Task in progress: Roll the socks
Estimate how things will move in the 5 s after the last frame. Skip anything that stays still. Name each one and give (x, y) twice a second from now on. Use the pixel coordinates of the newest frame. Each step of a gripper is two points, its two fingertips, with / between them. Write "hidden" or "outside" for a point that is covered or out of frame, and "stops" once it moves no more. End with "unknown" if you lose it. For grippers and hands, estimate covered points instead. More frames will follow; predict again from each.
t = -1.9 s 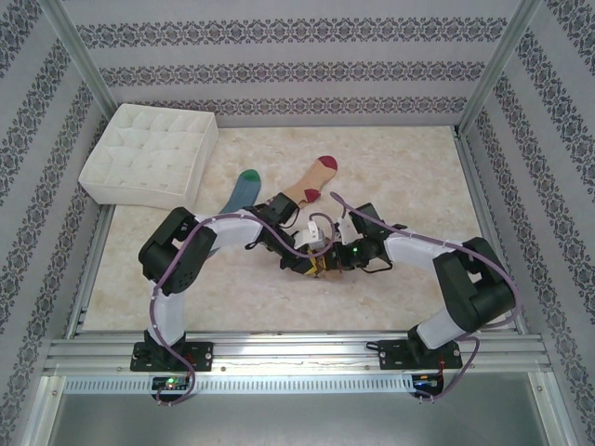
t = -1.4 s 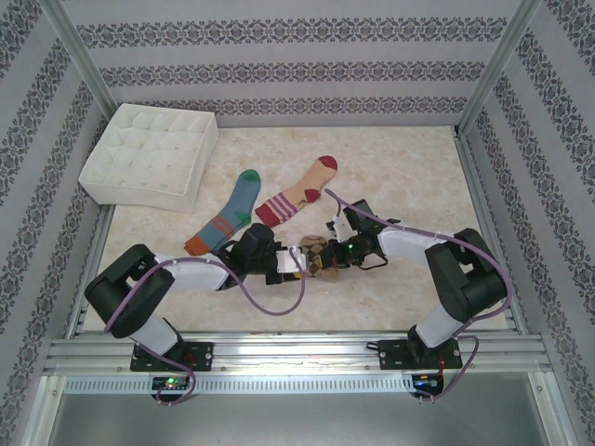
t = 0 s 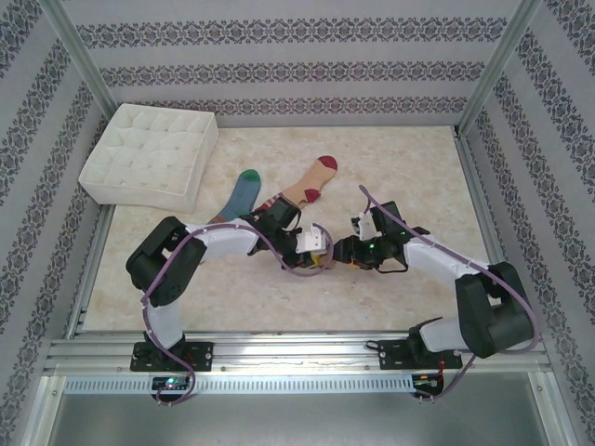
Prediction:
robot's left gripper: (316, 261)/(316, 261) (314, 260)/(314, 260) (309, 260)/(310, 264) (305, 260)/(305, 277) (308, 264)/(308, 266) (311, 259)/(311, 260) (309, 259)/(309, 261) (301, 255)/(303, 265) (301, 257)/(301, 272) (306, 257)/(306, 267) (308, 255)/(308, 256)
robot's right gripper: (331, 257)/(343, 261) (322, 255)/(334, 258) (319, 256)/(320, 256) (319, 258)/(320, 258) (317, 258)/(322, 259) (321, 249)/(335, 251) (314, 252)/(326, 253) (310, 253)/(313, 254) (309, 254)/(312, 254) (309, 253)/(314, 253) (320, 238)/(338, 245)

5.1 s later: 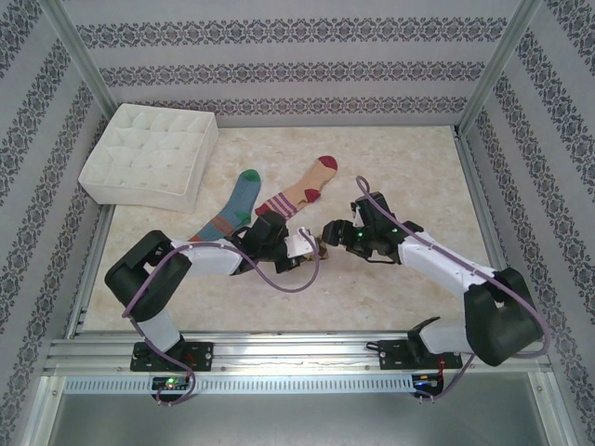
brown argyle sock: (314, 249) (317, 250) (318, 251) (317, 252) (317, 255) (317, 257) (317, 257) (315, 251) (309, 239) (303, 227) (302, 190)
robot's left gripper: (307, 253)/(307, 254) (308, 252)/(308, 252) (307, 252)/(308, 252) (307, 252)/(307, 252) (308, 254)/(308, 254) (307, 257)/(307, 258) (306, 256)/(306, 256) (307, 252)/(307, 253) (306, 253)/(306, 253) (296, 238)/(300, 247) (227, 163)/(242, 172)
robot's right gripper: (324, 237)/(343, 245) (322, 235)/(337, 249) (315, 238)/(330, 254) (316, 244)/(331, 261) (313, 245)/(327, 262) (314, 247)/(326, 262) (313, 244)/(326, 262) (314, 243)/(325, 261) (308, 244)/(314, 252) (305, 232)/(307, 235) (306, 176)/(310, 178)

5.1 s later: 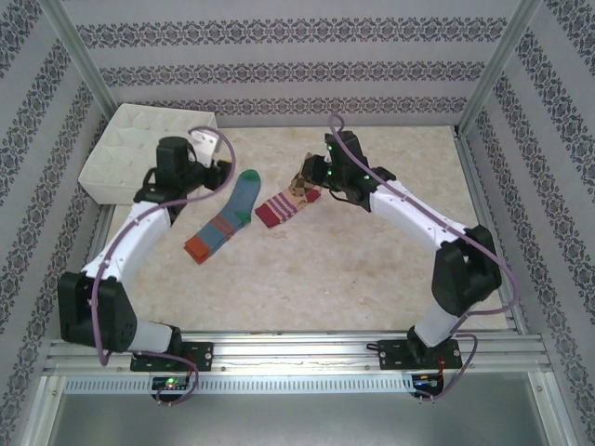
brown argyle sock: (302, 179) (291, 173) (290, 173) (263, 159) (226, 160) (215, 167) (211, 175) (210, 180) stops
white compartment box: (151, 156) (151, 156) (163, 158) (172, 162) stops
robot's left gripper: (214, 156)/(230, 163) (178, 168)/(192, 168) (206, 178)/(218, 178) (223, 179)/(236, 181) (184, 174)/(195, 171) (184, 187)/(194, 183) (184, 187)/(194, 183) (185, 186)/(194, 182) (185, 186)/(194, 182) (184, 186)/(194, 182) (183, 177)/(193, 173)
robot's right gripper: (305, 169)/(309, 171) (293, 158)/(296, 159) (291, 158)/(295, 159) (269, 147)/(272, 147) (223, 153)/(226, 151) (211, 165)/(214, 163) (206, 175)/(209, 172) (207, 177)/(209, 174) (206, 179)/(219, 169) (205, 178)/(222, 166) (206, 142)/(226, 134)

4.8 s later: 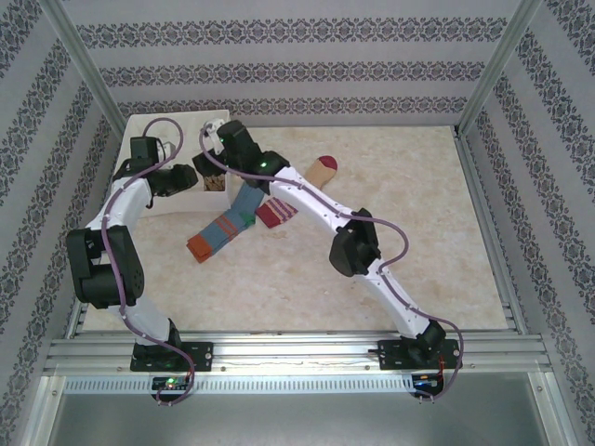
tan sock with red toe and striped cuff: (298, 193) (298, 193) (298, 193) (303, 206) (308, 219) (308, 229) (308, 237) stops
robot's left gripper: (183, 182)/(193, 178) (199, 176)/(210, 174) (221, 228)/(231, 227) (219, 226)/(229, 226) (244, 225)/(251, 229) (273, 248)/(277, 261) (283, 259)/(285, 275) (289, 263)/(289, 271) (293, 262)/(293, 262) (295, 266)/(295, 266) (293, 271)/(293, 271)
robot's right gripper: (200, 158)/(219, 148) (239, 178)/(255, 170) (260, 211)/(274, 201) (264, 222)/(272, 215) (286, 251)/(289, 249) (294, 273)/(295, 273) (295, 271)/(296, 270) (296, 273)/(296, 273) (299, 273)/(309, 269) (300, 275)/(310, 269) (307, 276)/(312, 273)

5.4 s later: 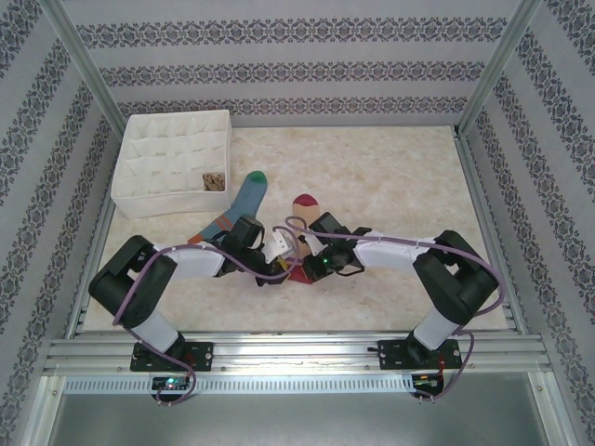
robot's left gripper: (288, 271)/(290, 275) (285, 260)/(286, 270) (289, 267)/(286, 278) (295, 269)/(291, 278) (300, 274)/(300, 275) (304, 270)/(304, 270) (304, 265)/(304, 265) (300, 262)/(300, 262) (290, 253)/(293, 260) (289, 248)/(293, 256) (293, 249)/(295, 252)
robot's right gripper: (308, 272)/(308, 272) (307, 272)/(308, 272) (307, 273)/(308, 272) (307, 273)/(308, 272) (315, 273)/(326, 272) (325, 264)/(331, 265) (313, 262)/(323, 262) (309, 265)/(310, 265) (302, 266)/(302, 266) (297, 264)/(298, 264) (306, 259)/(316, 261)

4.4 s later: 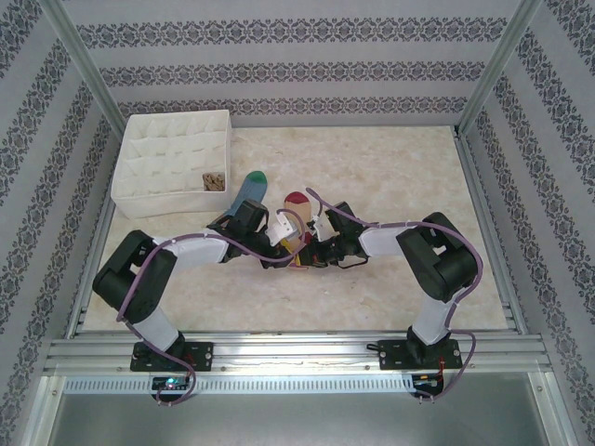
tan sock with red toe and striped cuff: (299, 230) (301, 230) (301, 229) (301, 229) (300, 229) (303, 231) (307, 233) (310, 236) (307, 238) (303, 237) (302, 237)
robot's left gripper: (289, 249)/(294, 257) (292, 249)/(295, 253) (294, 249)/(297, 252) (294, 245)/(297, 252) (297, 260)/(295, 272) (299, 256)/(296, 268) (298, 255)/(297, 260) (306, 268)/(305, 268) (300, 266)/(300, 266) (297, 261)/(297, 261) (295, 257)/(296, 260)
robot's right gripper: (298, 264)/(298, 264) (303, 262)/(312, 264) (301, 255)/(311, 256) (310, 255)/(313, 256) (311, 256)/(314, 257) (311, 257)/(315, 257) (310, 258)/(315, 258) (322, 251)/(333, 254) (308, 254)/(317, 256) (304, 258)/(312, 259) (310, 260)/(313, 260)

